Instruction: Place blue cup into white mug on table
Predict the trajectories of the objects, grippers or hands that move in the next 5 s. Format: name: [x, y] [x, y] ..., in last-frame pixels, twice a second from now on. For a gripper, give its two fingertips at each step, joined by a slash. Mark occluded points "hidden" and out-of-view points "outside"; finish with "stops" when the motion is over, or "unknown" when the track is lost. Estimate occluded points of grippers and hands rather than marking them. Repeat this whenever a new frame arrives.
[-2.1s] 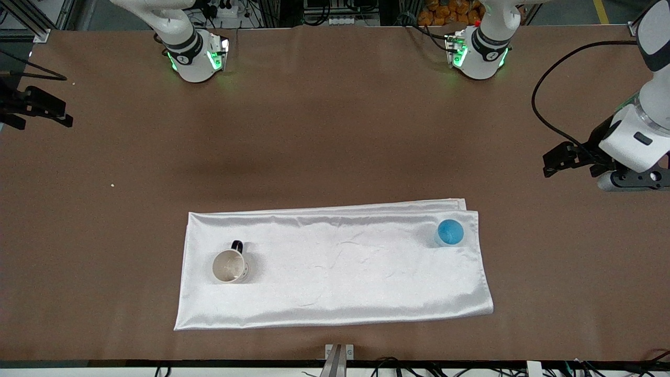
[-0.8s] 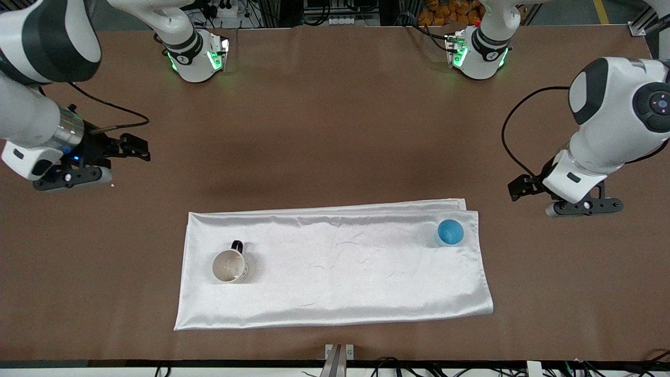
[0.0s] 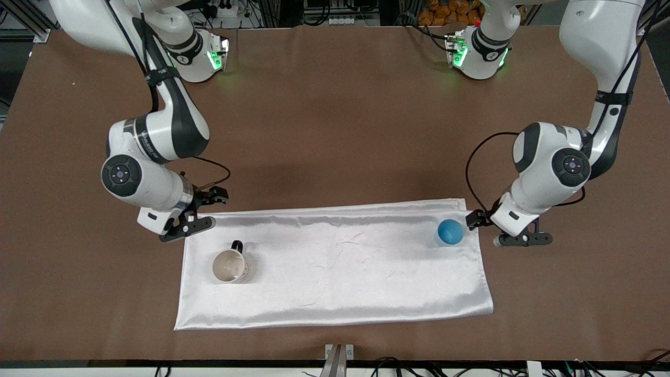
white mug with black handle: [230, 265] [230, 265] [230, 265] [230, 265] [231, 267] [233, 273] [233, 273] [263, 248] [284, 216] [308, 197] [312, 190]
blue cup: [449, 232] [449, 232] [449, 232] [449, 232] [449, 232] [450, 231] [451, 232] [453, 234] [453, 230] [446, 214] [442, 200]
robot's left gripper: [471, 228]/[501, 227] [462, 229]/[491, 228] [448, 229]/[476, 227] [447, 231]/[475, 228] [451, 231]/[467, 230] [458, 233]/[460, 233] [459, 233]/[460, 233] [460, 235]/[461, 235] [465, 233]/[466, 233] [452, 215]/[453, 215] [450, 200]/[451, 200]
robot's right gripper: [192, 212]/[222, 201] [205, 232]/[234, 225] [209, 245]/[237, 238] [214, 255]/[243, 247] [220, 258]/[246, 252] [232, 258]/[237, 257] [237, 258]/[240, 257] [267, 232]/[270, 232] [289, 199]/[292, 198] [309, 183]/[311, 183] [314, 175]/[316, 175]

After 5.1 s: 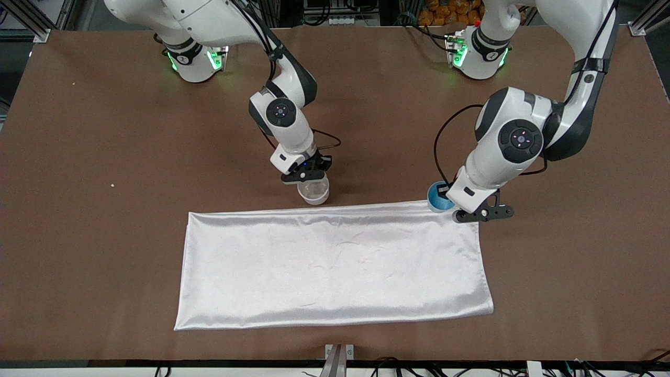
blue cup: [441, 197] [443, 196] [426, 191] [400, 182] [377, 176] [340, 174] [319, 177] [314, 177] stops
robot's left gripper: [451, 198]/[453, 198] [453, 197]/[455, 197] [438, 191]/[440, 191] [412, 181]/[413, 181] [391, 174]/[392, 174] [347, 172]/[349, 172] [332, 174]/[333, 173] [325, 172]/[327, 171] [322, 176]/[329, 174] [311, 183]/[340, 178] [384, 197]/[421, 192]
robot's right gripper: [315, 173]/[318, 173] [316, 171]/[319, 171] [310, 168]/[329, 168] [300, 150]/[328, 150] [253, 160]/[284, 160] [171, 194]/[204, 194] [130, 192]/[164, 191] [98, 161]/[137, 161] [57, 147]/[101, 143] [46, 143]/[92, 139] [45, 143]/[91, 138]

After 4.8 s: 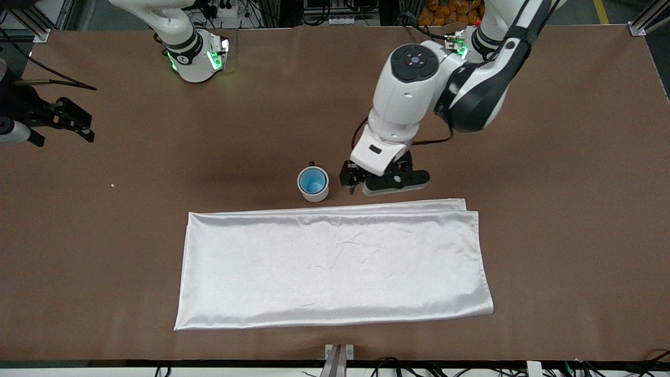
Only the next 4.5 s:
robot's left gripper: [352, 191]/[387, 186] [436, 213]/[474, 207] [489, 216]/[528, 206] [525, 209]/[564, 199] [544, 203]/[582, 193] [551, 199]/[589, 190] [553, 196]/[593, 190] [552, 193]/[592, 187] [559, 183]/[601, 177] [563, 179]/[604, 173]

